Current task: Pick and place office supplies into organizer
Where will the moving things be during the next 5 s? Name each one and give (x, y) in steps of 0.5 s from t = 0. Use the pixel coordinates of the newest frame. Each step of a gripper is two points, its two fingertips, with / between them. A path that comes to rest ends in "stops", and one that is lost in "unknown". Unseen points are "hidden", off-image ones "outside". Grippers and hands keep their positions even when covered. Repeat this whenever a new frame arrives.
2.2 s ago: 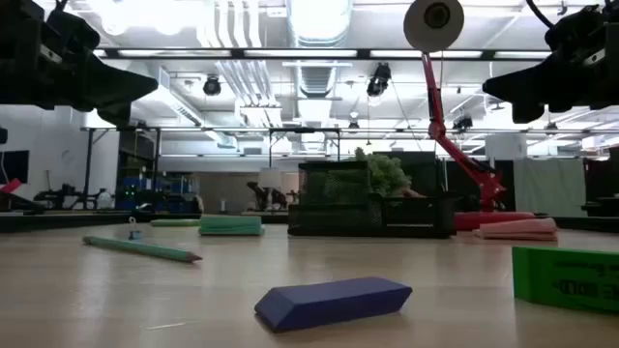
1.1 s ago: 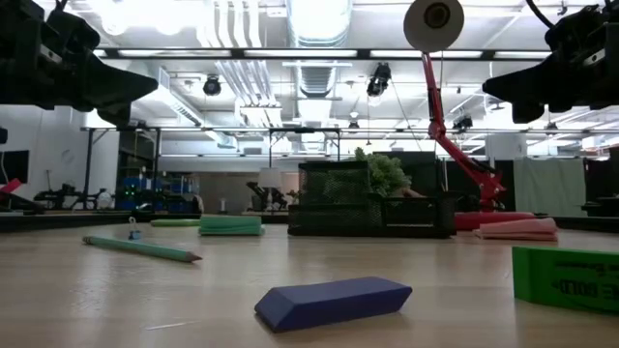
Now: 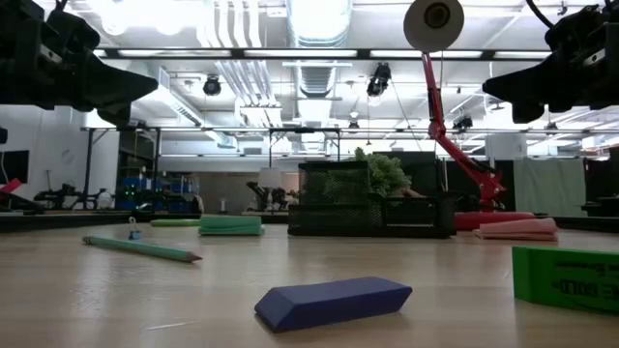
robot's left gripper: (154, 99)/(154, 99) (154, 99)/(154, 99) (154, 99)/(154, 99) (154, 99)/(154, 99) (154, 99)/(154, 99) (154, 99)/(154, 99) (156, 88)/(156, 88) (157, 70)/(157, 70) (156, 46)/(156, 46) (157, 32)/(155, 29) (161, 34)/(156, 26)
robot's right gripper: (486, 88)/(485, 89) (486, 87)/(485, 88) (486, 87)/(485, 89) (486, 88)/(485, 89) (486, 88)/(485, 89) (486, 57)/(485, 58) (487, 48)/(486, 50) (491, 30)/(490, 31) (502, 13)/(495, 19) outside/(476, 8) outside

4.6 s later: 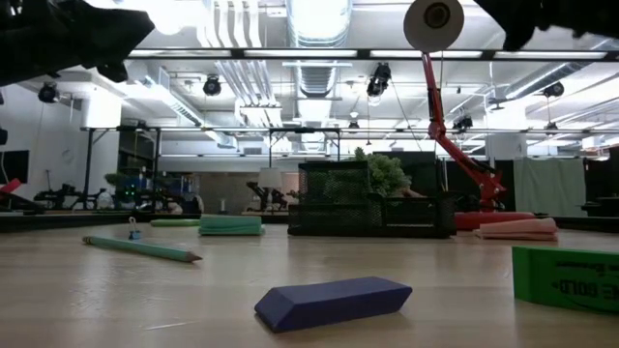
folded pink cloth: (517, 229) (517, 229) (517, 229) (517, 229) (517, 229) (517, 229) (517, 229) (516, 229) (515, 225) (515, 217) (493, 200)
robot's right gripper: outside outside (463, 27)/(452, 42) (546, 148)/(534, 146) (540, 204)/(526, 191) (532, 227)/(519, 210) (541, 241)/(529, 223) (537, 242)/(531, 233) (538, 241)/(538, 241) (537, 222)/(537, 222) (527, 174)/(527, 174)

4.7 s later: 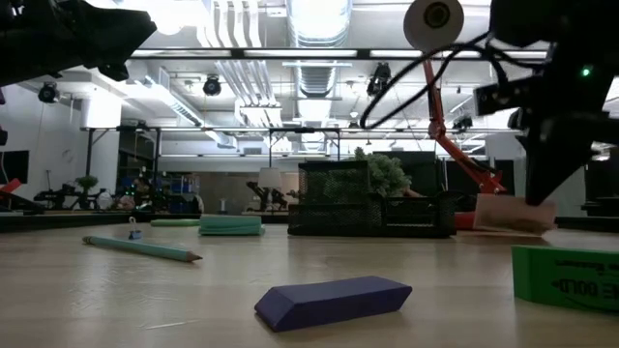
folded pink cloth: (515, 214) (479, 192) (443, 170) (417, 166) (410, 182) (411, 185) (411, 189) (414, 211) (416, 224) stops
robot's right gripper: (532, 204)/(532, 204) (523, 154)/(523, 154) (448, 117)/(448, 117) (430, 167)/(430, 167) (422, 179)/(422, 179) (424, 184)/(424, 184) (424, 183)/(424, 183) (423, 183)/(422, 180) (408, 170)/(409, 165) (401, 139)/(396, 140) (441, 50)/(438, 53)

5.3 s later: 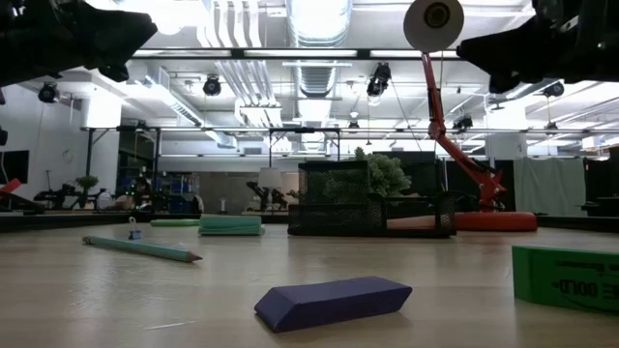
robot's left gripper: (162, 37)/(158, 31) (165, 42)/(160, 36) (185, 55)/(181, 53) (246, 63)/(244, 60) (259, 134)/(255, 133) (238, 196)/(230, 204) (226, 212)/(219, 226) (225, 217)/(217, 232) (224, 220)/(217, 233) (221, 224)/(218, 231) (220, 227)/(220, 227)
robot's right gripper: (457, 48)/(455, 51) (480, 31)/(477, 34) (483, 14)/(480, 16) (479, 11)/(477, 12) (479, 18)/(476, 20) (479, 22)/(476, 23) stops

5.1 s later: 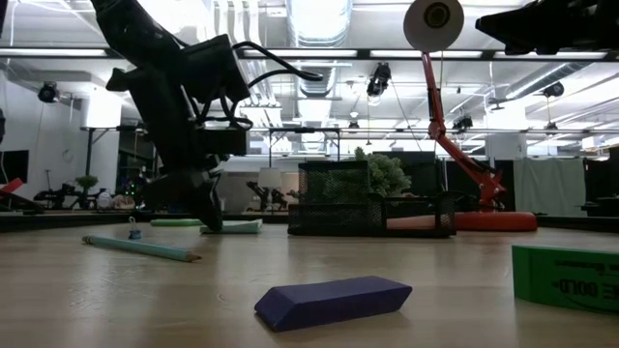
folded green cloth: (231, 226) (237, 212) (241, 190) (300, 175) (360, 159) (407, 150) (407, 164) (408, 177) (409, 191) (410, 205) (411, 213)
robot's left gripper: (219, 227)/(219, 227) (226, 201)/(226, 201) (225, 173)/(225, 173) (247, 128)/(247, 128) (332, 102)/(332, 102) (388, 139)/(388, 139) (389, 151)/(389, 151) (392, 178)/(392, 178) (392, 174)/(392, 174) (390, 177)/(390, 177) (391, 173)/(393, 180)

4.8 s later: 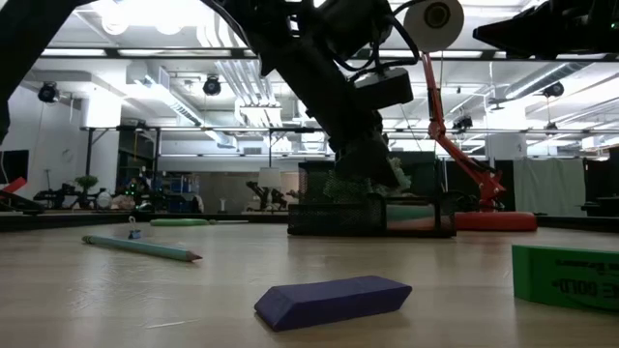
robot's left gripper: (390, 175)/(392, 180) (402, 156)/(405, 162) (414, 130)/(415, 137) (318, 134)/(315, 137) (229, 144)/(231, 145) (133, 156)/(143, 153) (124, 185)/(134, 185) (125, 203)/(135, 204) (127, 213)/(138, 214) (133, 222)/(144, 223) (129, 237)/(139, 239)

